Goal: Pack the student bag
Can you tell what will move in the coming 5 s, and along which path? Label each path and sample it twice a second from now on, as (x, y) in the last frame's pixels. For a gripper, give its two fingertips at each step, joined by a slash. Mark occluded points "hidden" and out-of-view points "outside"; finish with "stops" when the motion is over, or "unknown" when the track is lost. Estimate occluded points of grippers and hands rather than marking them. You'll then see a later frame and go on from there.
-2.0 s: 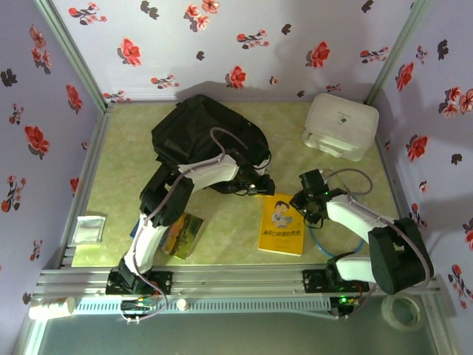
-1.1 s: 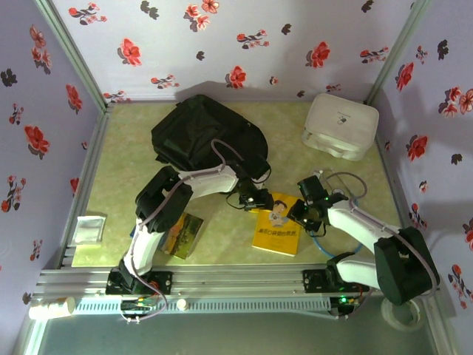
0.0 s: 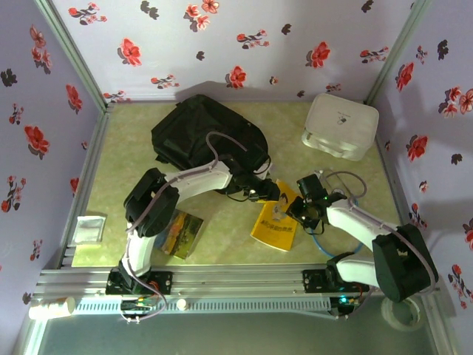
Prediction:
yellow book: (277, 215) (279, 212) (254, 152) (239, 118) (242, 108) (236, 111) (279, 126) (289, 137) (300, 147) (301, 151) (287, 153)
robot's left gripper: (270, 201)/(278, 200) (272, 196)/(273, 196) (241, 142)/(243, 142) (223, 113)/(224, 112) (221, 107)/(222, 106) (216, 111)/(216, 109) (210, 137)/(225, 130) (249, 159)/(263, 165) (254, 165)/(260, 168) (255, 163)/(256, 163) (237, 137)/(237, 137)
robot's right gripper: (290, 214)/(297, 219) (290, 207)/(300, 214) (277, 166)/(291, 180) (262, 134)/(266, 153) (256, 121)/(255, 136) (260, 123)/(259, 125) (293, 131)/(294, 132) (315, 147)/(316, 148) (315, 151)/(316, 152) (315, 153)/(316, 154) (306, 156)/(307, 157)

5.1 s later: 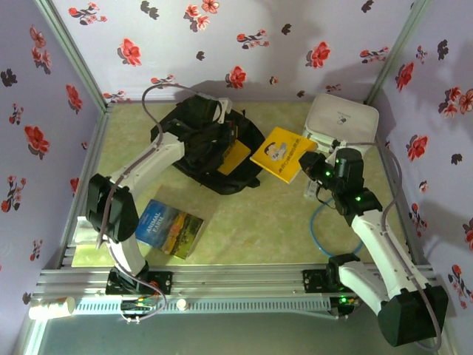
yellow book: (284, 154) (254, 164) (236, 154) (222, 146) (222, 147) hidden hidden hidden hidden hidden hidden
blue Animal Farm book: (167, 229) (167, 229) (167, 229) (167, 229) (167, 229) (167, 229) (168, 228) (169, 223) (174, 212) (175, 209) (177, 209)
robot's left gripper: (235, 132)/(235, 132) (240, 129)/(240, 129) (241, 131)/(241, 131) (238, 128)/(238, 128) (232, 129)/(239, 128) (183, 172)/(199, 165) (152, 210)/(170, 197) (169, 199)/(186, 188) (178, 185)/(195, 173) (148, 212)/(168, 195) (147, 219)/(166, 203)
robot's right gripper: (301, 156)/(302, 157) (274, 163)/(275, 164) (253, 154)/(253, 155) (237, 149)/(239, 151) (265, 138)/(270, 152) (268, 142)/(282, 152) (261, 148)/(276, 158) (261, 148)/(276, 158) (250, 151)/(267, 158) (193, 179)/(208, 174) (188, 200)/(194, 196)

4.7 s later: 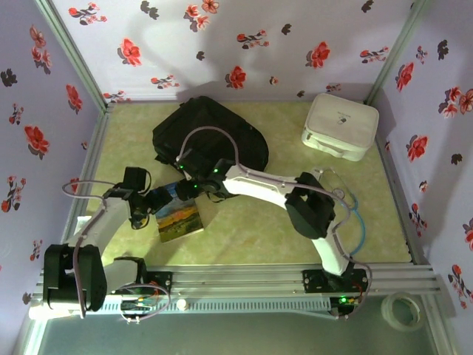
blue Animal Farm book: (175, 209) (178, 208) (180, 207) (181, 199) (179, 179) (177, 160) (195, 135) (212, 116) (217, 112) (227, 113) (264, 115)
robot's left gripper: (146, 217)/(166, 200) (150, 219)/(168, 204) (158, 219)/(174, 204) (168, 206)/(177, 196) (171, 201)/(173, 200) (161, 172)/(162, 171) (188, 133)/(189, 132) (200, 116)/(201, 115) (208, 117)/(208, 115) (210, 121)/(210, 117) (215, 145)/(233, 139)
robot's right gripper: (183, 191)/(194, 186) (190, 201)/(196, 198) (192, 203)/(197, 200) (196, 199)/(201, 197) (196, 196)/(202, 194) (212, 154)/(229, 154) (240, 133)/(254, 146) (235, 126)/(240, 143) (232, 125)/(234, 134) (236, 125)/(236, 127) (275, 125)/(276, 126)

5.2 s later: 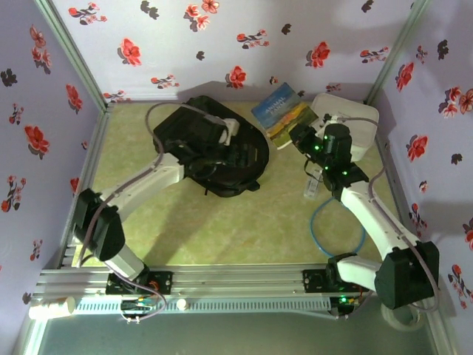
blue Animal Farm book: (285, 115) (299, 132) (301, 134) (301, 137) (284, 146) (253, 152) (232, 147) (225, 149) hidden hidden hidden
robot's left gripper: (229, 151)/(252, 154) (242, 164)/(258, 176) (242, 165)/(252, 174) (244, 163)/(244, 163) (233, 138)/(233, 138) (236, 137)/(236, 138) (234, 138)/(235, 139) (233, 138)/(234, 138) (230, 140)/(249, 145) (179, 173)/(194, 163) (182, 177)/(188, 170)
robot's right gripper: (292, 128)/(293, 130) (304, 142)/(306, 143) (305, 144)/(307, 146) (311, 145)/(312, 146) (291, 158)/(292, 159) (268, 166)/(269, 168) (239, 153)/(240, 154) (237, 152)/(242, 159) (282, 143)/(292, 155) (283, 149)/(297, 160) (275, 147)/(294, 160)

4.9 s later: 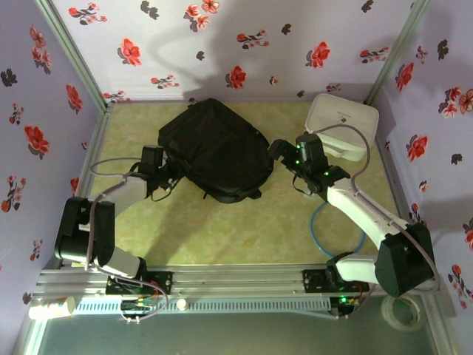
robot's left gripper: (181, 176)/(188, 168) (188, 171)/(191, 168) (192, 159)/(192, 159) (203, 153)/(203, 153) (205, 154)/(205, 154) (206, 154)/(206, 154) (205, 155)/(205, 155) (202, 157)/(202, 157) (201, 159)/(201, 159) (190, 160)/(195, 155) (180, 178)/(189, 165)
robot's right gripper: (275, 147)/(294, 160) (275, 148)/(294, 160) (245, 157)/(265, 162) (219, 172)/(236, 173) (221, 183)/(233, 185) (221, 182)/(228, 183) (229, 182)/(229, 182) (251, 188)/(251, 188) (274, 187)/(274, 187) (257, 179)/(257, 179) (219, 174)/(219, 174)

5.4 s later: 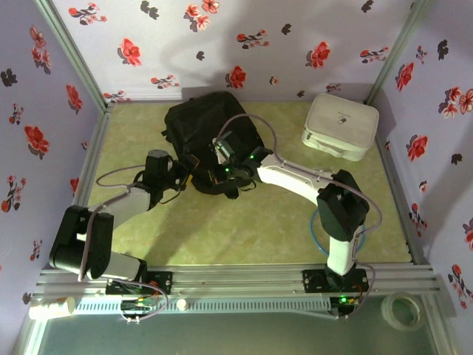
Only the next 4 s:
robot's left gripper: (192, 175)/(198, 162) (203, 175)/(204, 172) (206, 172)/(206, 172) (205, 172)/(205, 172) (203, 170)/(203, 170) (198, 169)/(198, 169) (199, 169)/(199, 169) (198, 168)/(198, 168) (202, 164)/(202, 164)
robot's right gripper: (213, 175)/(213, 175) (216, 180)/(216, 180) (240, 182)/(240, 182) (253, 177)/(253, 177) (258, 176)/(258, 176) (232, 185)/(232, 185) (254, 177)/(254, 177) (246, 177)/(246, 177) (212, 187)/(212, 187)

